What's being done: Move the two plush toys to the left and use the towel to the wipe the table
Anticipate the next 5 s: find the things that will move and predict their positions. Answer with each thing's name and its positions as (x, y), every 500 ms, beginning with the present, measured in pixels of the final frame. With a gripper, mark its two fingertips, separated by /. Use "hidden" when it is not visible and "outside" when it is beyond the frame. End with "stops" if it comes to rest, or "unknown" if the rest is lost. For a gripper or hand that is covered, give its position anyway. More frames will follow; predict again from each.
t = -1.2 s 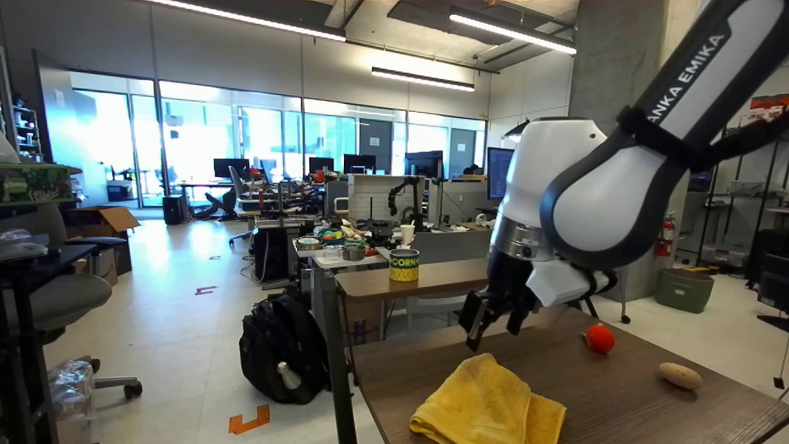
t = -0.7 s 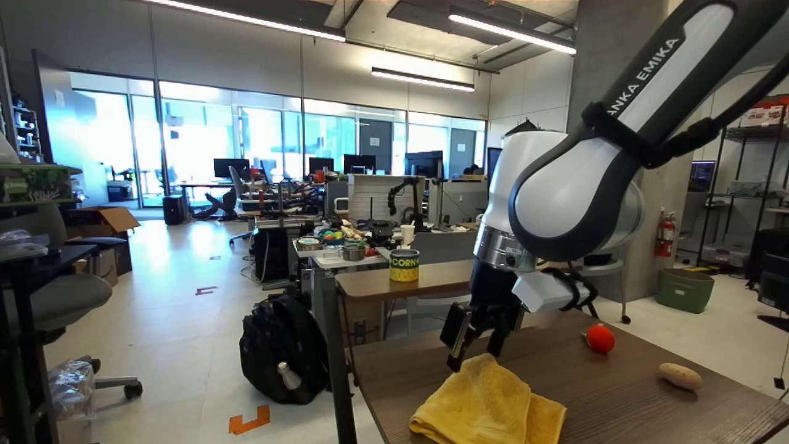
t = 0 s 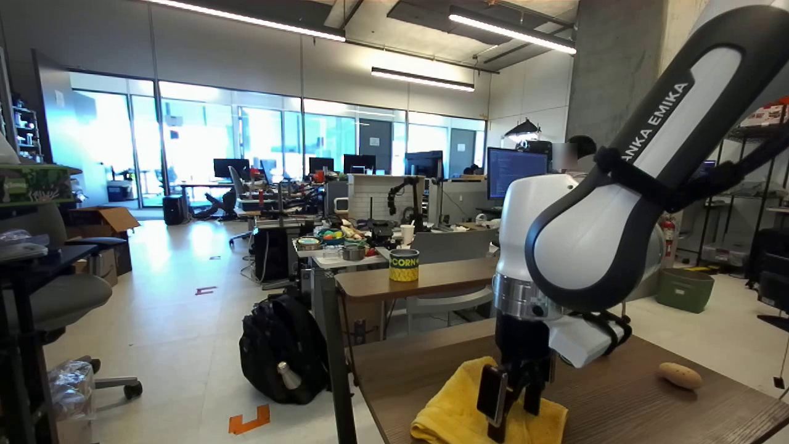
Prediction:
yellow towel: (489, 412) (511, 393) (563, 371) (537, 414) (505, 443) (577, 407) (576, 414) (555, 424) (555, 415) (567, 395) (509, 401)
gripper: (529, 410)/(497, 436) (543, 396)/(512, 420) (597, 379)/(565, 398) (570, 428)/outside outside (606, 414)/outside (613, 413)/outside outside (587, 403)/outside (604, 387)/(585, 423) (529, 399)/(507, 439)

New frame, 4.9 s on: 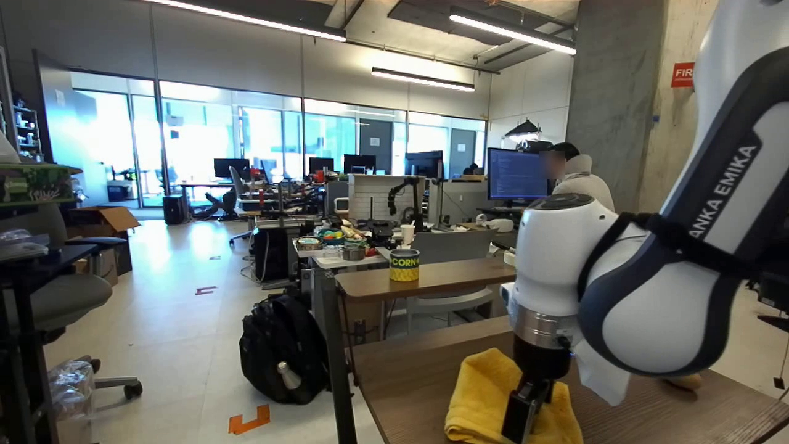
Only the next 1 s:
yellow towel: (512, 405) (494, 377) (480, 353)
gripper: (542, 401)/(521, 442) (491, 352)/(462, 377) (522, 340)/(494, 361)

